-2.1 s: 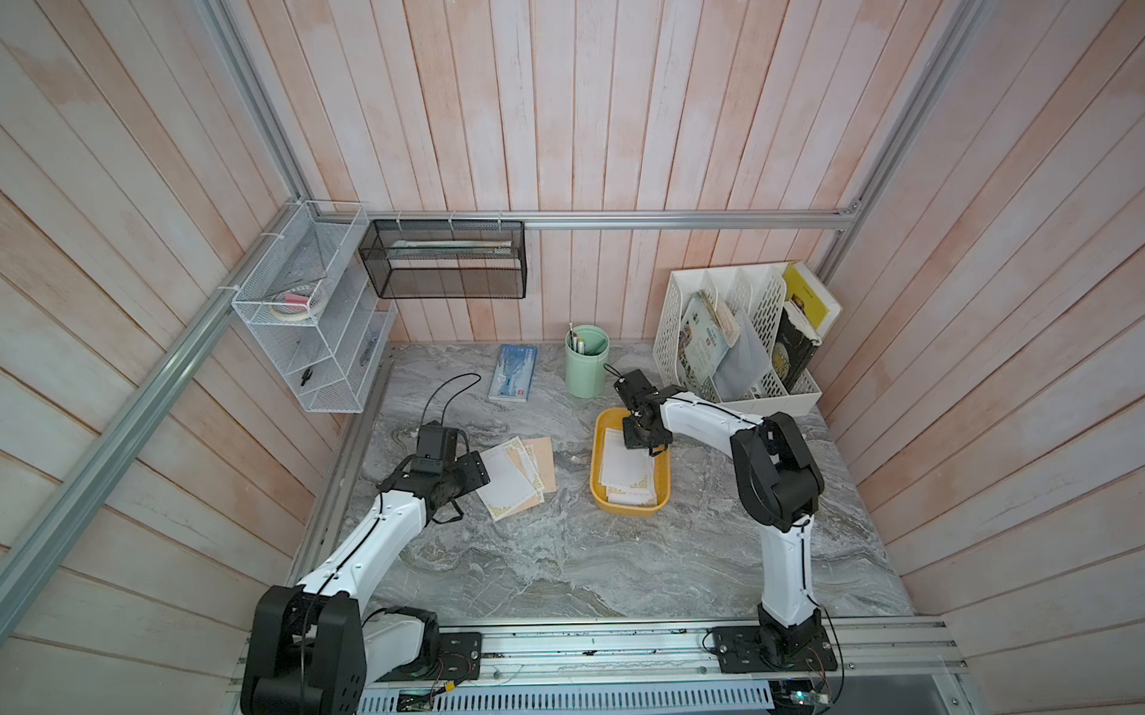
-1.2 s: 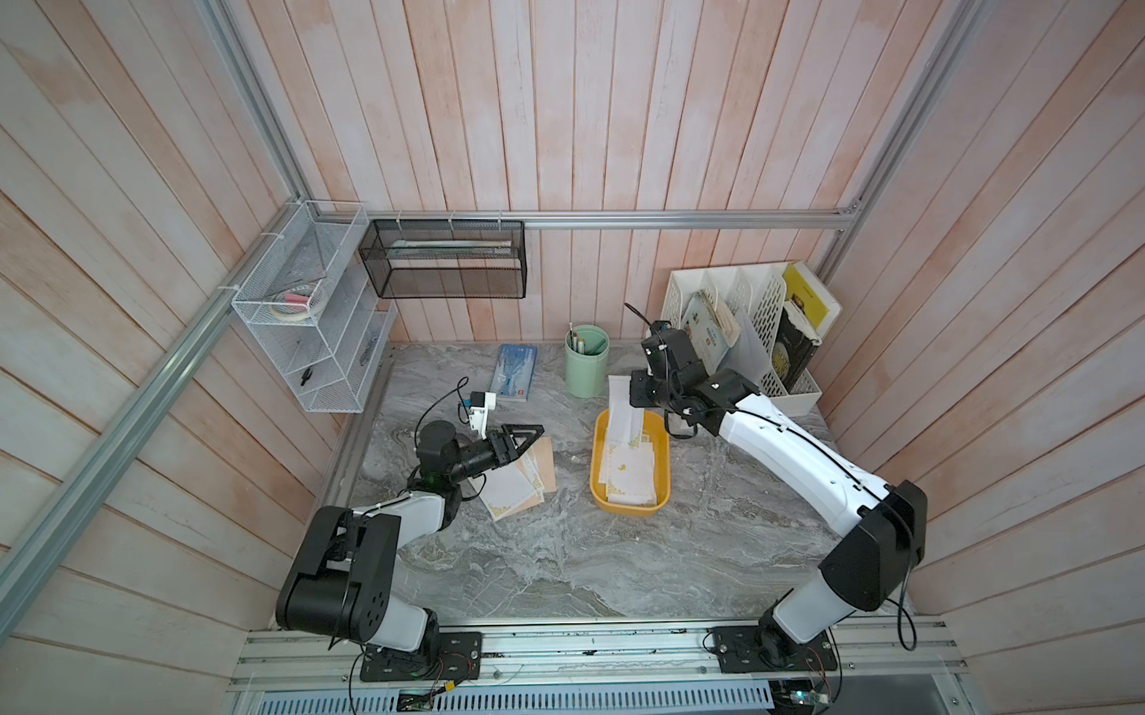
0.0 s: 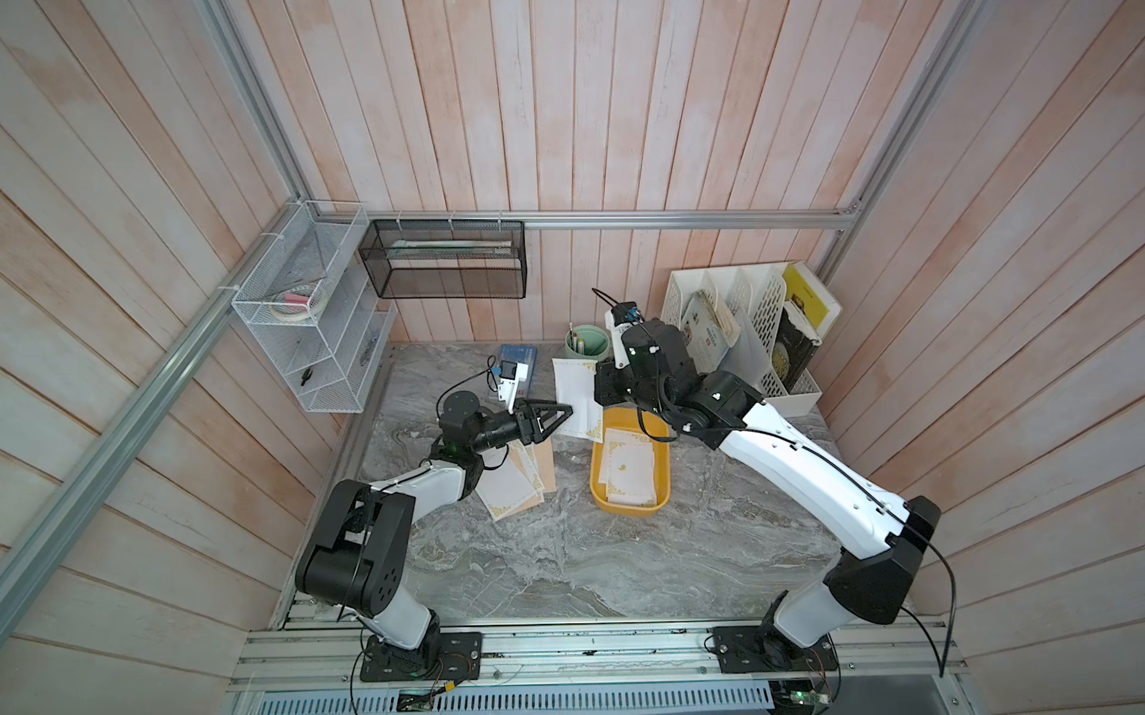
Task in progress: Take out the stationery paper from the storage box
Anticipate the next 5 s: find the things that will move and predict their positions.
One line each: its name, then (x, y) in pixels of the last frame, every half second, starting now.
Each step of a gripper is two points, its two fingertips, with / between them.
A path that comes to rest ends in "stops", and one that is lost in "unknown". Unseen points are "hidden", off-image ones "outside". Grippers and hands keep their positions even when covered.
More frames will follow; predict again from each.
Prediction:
white patterned stationery sheet: (578, 399) (573, 404) (571, 400) (571, 406) (575, 410) (576, 413) (576, 415) (577, 416) (578, 416) (568, 418) (506, 425)
robot's left gripper: (561, 405)/(571, 410) (571, 406)/(572, 406) (564, 404)/(564, 404) (566, 411)/(566, 411) (569, 415)/(569, 415) (570, 416)/(570, 416) (569, 417)/(569, 417) (570, 418)/(570, 418) (570, 418)/(570, 418) (565, 423)/(565, 423) (507, 429)/(507, 429)
robot's right gripper: (597, 366)/(597, 366) (598, 368)/(598, 368) (628, 377)/(645, 375) (622, 379)/(621, 370) (605, 382)/(599, 375) (595, 381)/(590, 380) (592, 384)/(592, 384) (599, 383)/(599, 383) (601, 385)/(601, 385) (607, 383)/(604, 378) (615, 386)/(629, 385)

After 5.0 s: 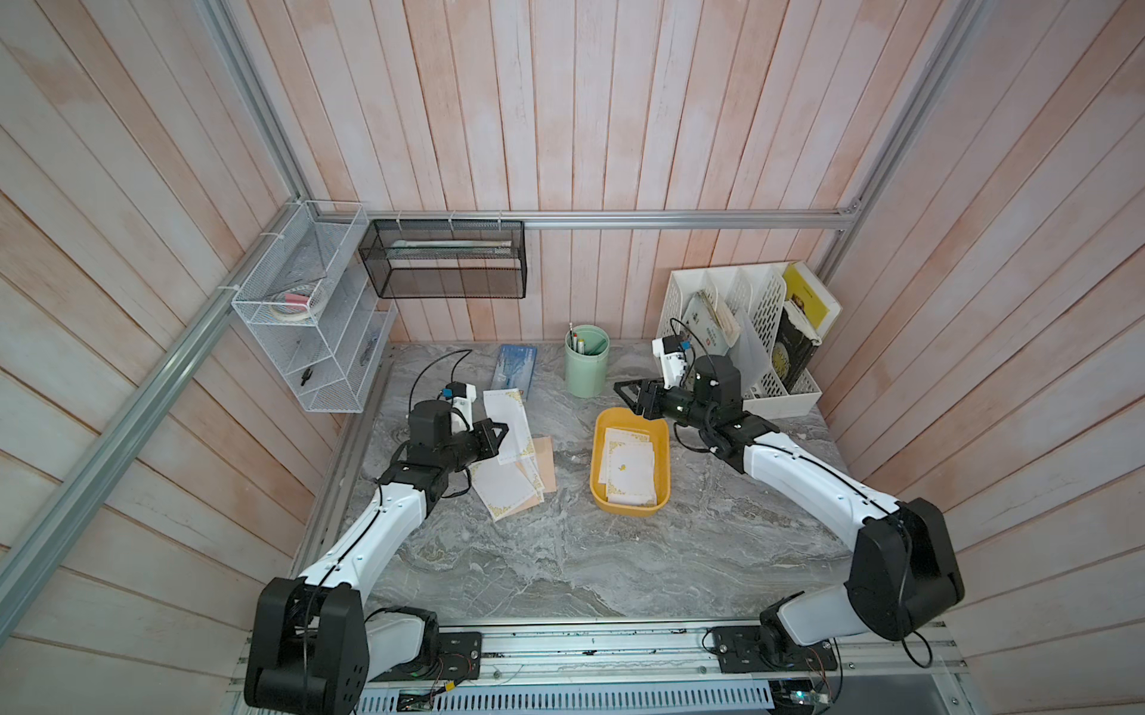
white patterned stationery sheet: (506, 425) (504, 472) stops
robot's left gripper: (507, 429)/(507, 429) (487, 465)/(495, 461) (464, 473)/(491, 456) stops
robot's right gripper: (615, 386)/(629, 385) (625, 415)/(644, 415) (636, 440)/(657, 437) (631, 454)/(652, 452) (628, 454)/(644, 453) (633, 451)/(634, 451) (630, 444)/(648, 442) (630, 452)/(651, 450) (632, 452)/(638, 452) (625, 450)/(644, 449) (630, 449)/(657, 446)

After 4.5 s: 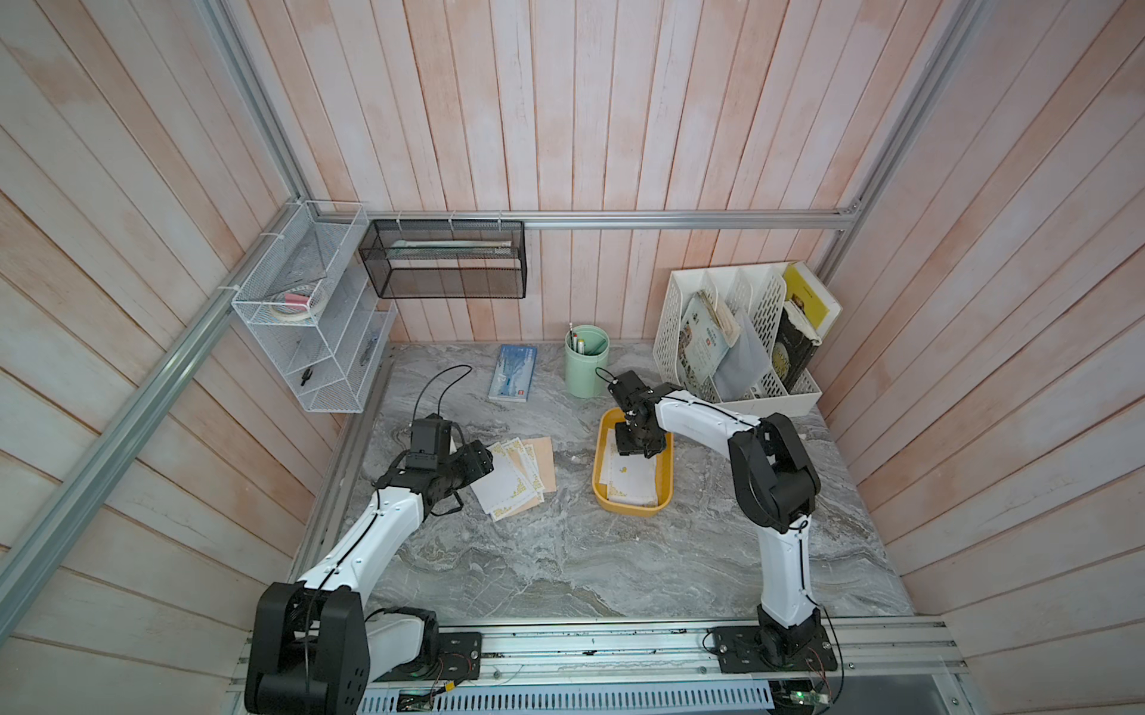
robot's left gripper: (463, 473)/(491, 456) (463, 473)/(491, 457) (463, 473)/(491, 457) (463, 473)/(491, 458) (463, 474)/(491, 458) (463, 474)/(491, 458) (463, 474)/(491, 458) (463, 475)/(491, 459) (463, 475)/(492, 459) (474, 451)/(500, 437) (495, 439)/(516, 429)
robot's right gripper: (625, 450)/(644, 449) (630, 449)/(657, 446) (626, 447)/(647, 448) (635, 446)/(639, 446) (653, 444)/(653, 444) (654, 436)/(656, 436) (641, 446)/(656, 445) (639, 444)/(648, 443) (642, 443)/(642, 443) (641, 401)/(641, 401) (635, 408)/(650, 408)

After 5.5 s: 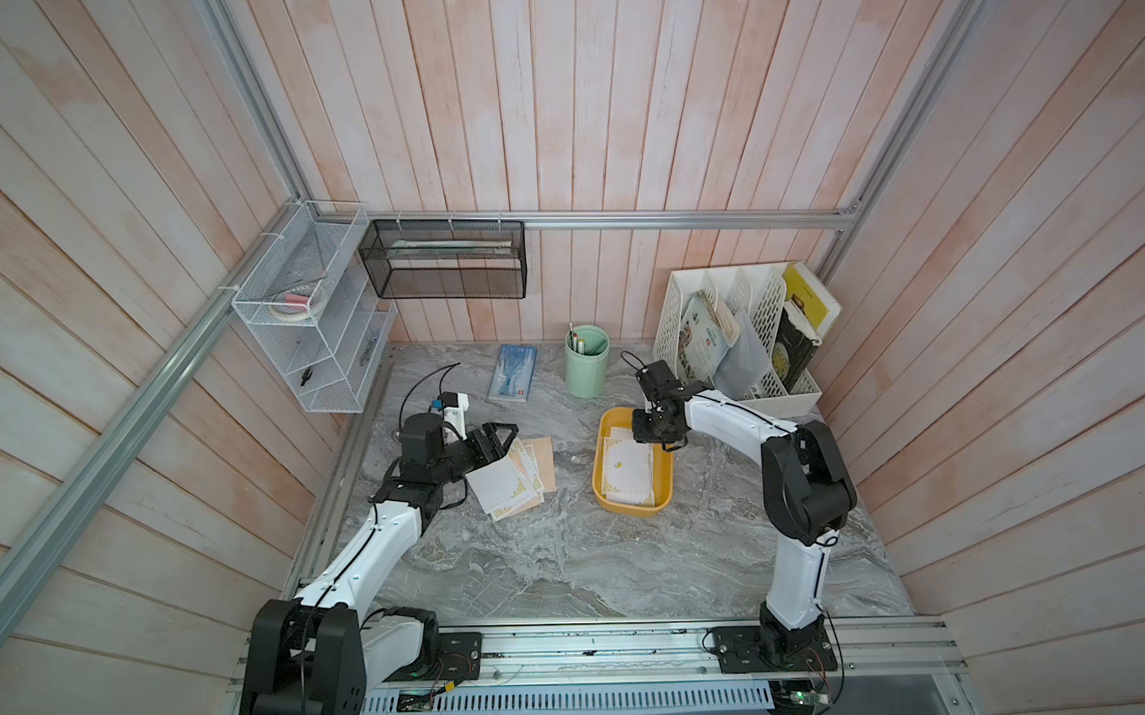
white patterned stationery sheet: (628, 461) (628, 461) (628, 460) (628, 433) (608, 413) (575, 415) (557, 420) (550, 425) (519, 427) (501, 452) (505, 472)
robot's left gripper: (495, 439)/(517, 429) (495, 439)/(517, 429) (495, 440)/(517, 429) (509, 433)/(526, 426) (530, 422)/(534, 426) (536, 419)/(538, 425) (549, 417)/(553, 422) (544, 426)/(544, 426) (511, 425)/(511, 425) (495, 445)/(495, 445) (480, 461)/(503, 450)
robot's right gripper: (637, 435)/(652, 436) (635, 445)/(648, 445) (643, 443)/(644, 443) (642, 397)/(643, 397) (616, 374)/(617, 374) (590, 377)/(590, 377) (575, 380)/(576, 380) (578, 382)/(586, 379) (615, 393)/(633, 393) (632, 453)/(652, 451) (635, 467)/(660, 466)

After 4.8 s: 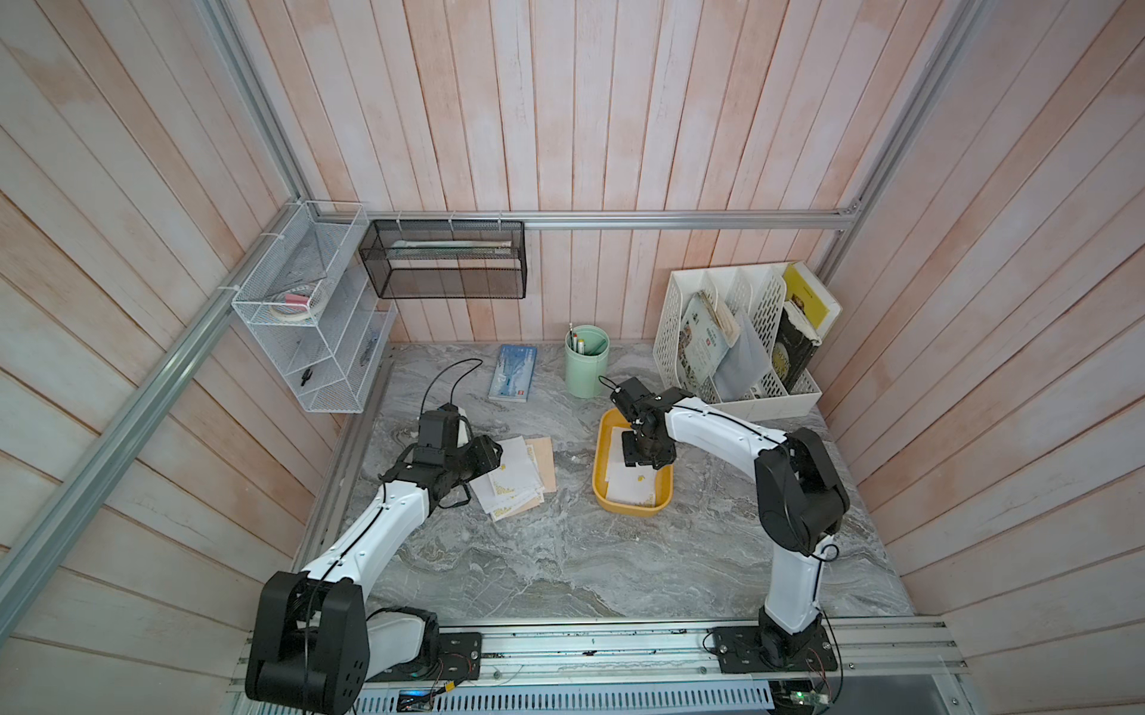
white patterned stationery sheet: (632, 468) (635, 467) (635, 461) (635, 463) (635, 465) (635, 465) (635, 466) (633, 435) (618, 414) (580, 410) (574, 413)
robot's left gripper: (482, 459)/(501, 450) (479, 461)/(502, 450) (479, 465)/(502, 454) (479, 465)/(502, 454) (479, 467)/(502, 456) (479, 467)/(502, 456) (479, 467)/(502, 456) (490, 453)/(513, 442) (538, 436)/(552, 432) (562, 428)/(576, 426) (570, 427)/(570, 427)
robot's right gripper: (633, 461)/(655, 459) (633, 479)/(659, 481) (635, 467)/(645, 469) (645, 463)/(654, 464) (651, 462)/(651, 462) (650, 462)/(654, 462) (648, 467)/(648, 467) (649, 424)/(649, 424) (634, 401)/(634, 401) (593, 392)/(593, 392) (588, 399)/(589, 398)

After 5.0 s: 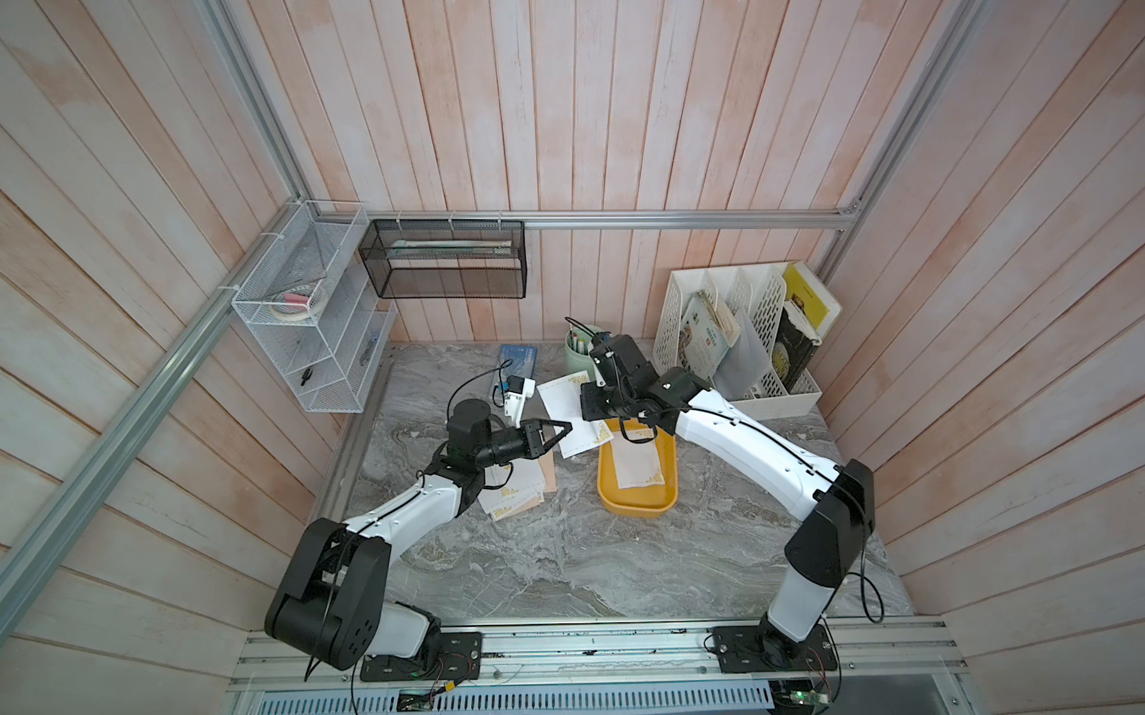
white patterned stationery sheet: (574, 413) (572, 411) (581, 410) (585, 409) (588, 414) (587, 416) (545, 406) (522, 429) (506, 459) (498, 465) (497, 465)
robot's left gripper: (570, 427)/(570, 427) (571, 426)/(571, 426) (579, 425)/(579, 425) (580, 426)/(580, 426) (581, 430)/(581, 430) (580, 433)/(580, 433) (547, 420)/(547, 420) (520, 441)/(520, 441) (496, 468)/(506, 460) (464, 466)/(488, 451) (462, 468)/(486, 453)
robot's right gripper: (588, 399)/(589, 398) (622, 393)/(639, 394) (600, 396)/(606, 393) (593, 399)/(593, 398) (597, 403)/(597, 403) (602, 398)/(602, 398) (602, 402)/(607, 399) (604, 402)/(614, 401) (628, 417)/(648, 419) (635, 437)/(657, 436) (636, 444)/(662, 444)

